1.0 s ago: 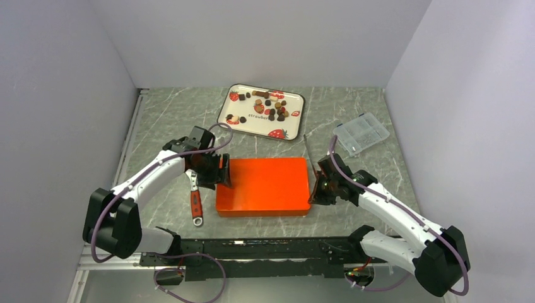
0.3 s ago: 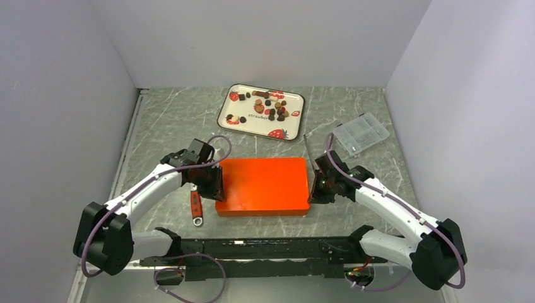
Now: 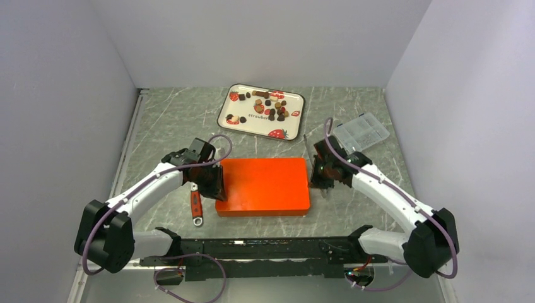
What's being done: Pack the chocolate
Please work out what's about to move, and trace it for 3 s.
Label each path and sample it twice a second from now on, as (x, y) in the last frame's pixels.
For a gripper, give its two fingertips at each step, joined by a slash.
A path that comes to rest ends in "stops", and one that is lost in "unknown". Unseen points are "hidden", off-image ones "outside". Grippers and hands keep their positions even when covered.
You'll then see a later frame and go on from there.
robot's left gripper: (222, 199)/(226, 199) (223, 198)/(227, 198) (222, 196)/(226, 196) (217, 164)/(223, 164) (219, 166)/(224, 165) (207, 131)/(230, 132) (198, 130)/(223, 132)
robot's right gripper: (309, 184)/(311, 185) (304, 158)/(305, 158) (302, 158)/(302, 158) (302, 159)/(303, 159) (302, 158)/(303, 158) (296, 115)/(317, 120) (305, 104)/(328, 109)

